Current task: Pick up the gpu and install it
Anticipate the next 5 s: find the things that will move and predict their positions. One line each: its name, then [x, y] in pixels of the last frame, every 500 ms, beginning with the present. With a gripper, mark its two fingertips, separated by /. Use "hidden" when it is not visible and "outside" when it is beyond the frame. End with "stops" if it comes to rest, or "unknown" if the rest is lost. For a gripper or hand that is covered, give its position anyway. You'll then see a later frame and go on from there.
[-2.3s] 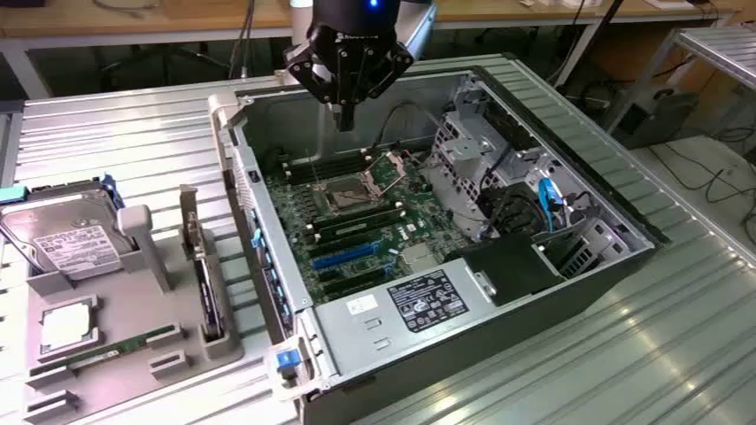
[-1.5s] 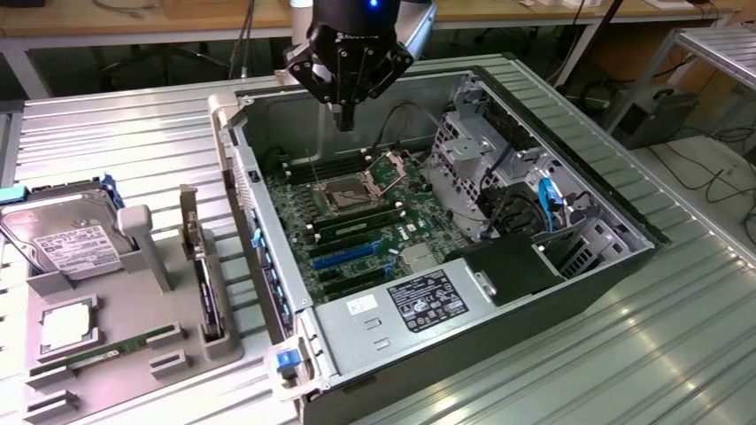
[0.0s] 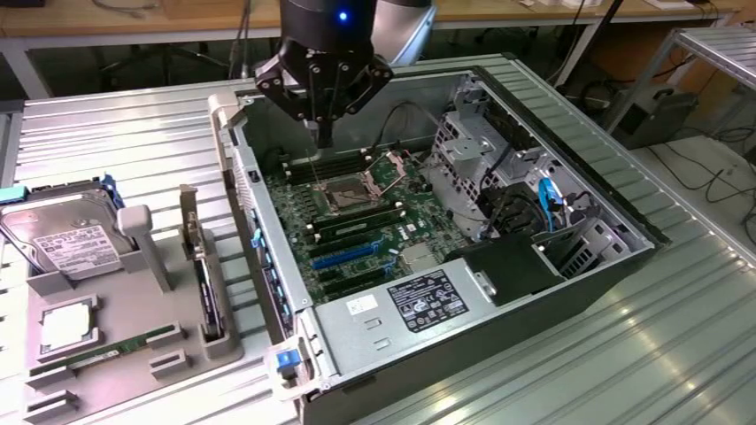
gripper: [321, 144]/[320, 144] [307, 152]/[307, 152] [287, 161]/[286, 161] [261, 174]/[261, 174] [233, 188]/[233, 189] [203, 204]/[203, 204] [194, 219]/[193, 219] [194, 219]/[193, 219] [194, 219]/[193, 219] [194, 219]/[193, 219] [207, 218]/[181, 223]

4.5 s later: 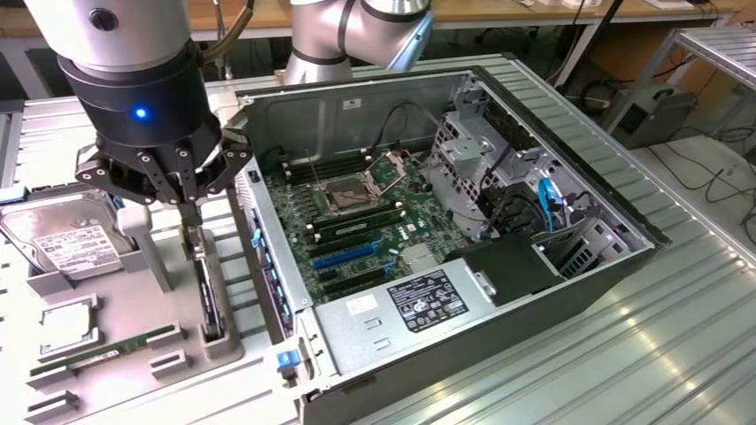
gripper: [194, 219]/[193, 219] [207, 218]/[181, 223] [211, 226]/[175, 233] [210, 232]/[175, 239] [211, 238]/[177, 245] [213, 243]/[179, 250] [214, 248]/[181, 255] [214, 254]/[181, 261] [214, 259]/[182, 266] [214, 262]/[183, 269] [213, 267]/[183, 274]

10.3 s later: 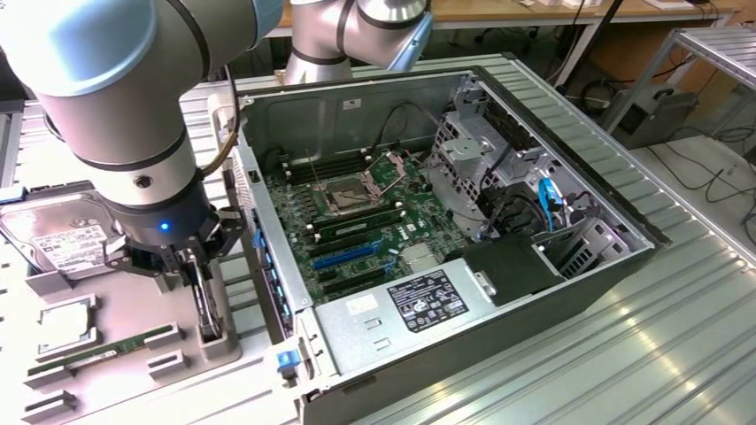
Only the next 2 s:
graphics card with metal bracket: [200, 276] [198, 272] [191, 261] [185, 247] [180, 234]
gripper: [202, 276]/[187, 280] [201, 272]/[186, 277] [196, 258]/[180, 262] [190, 242]/[173, 247] [185, 228]/[167, 233]

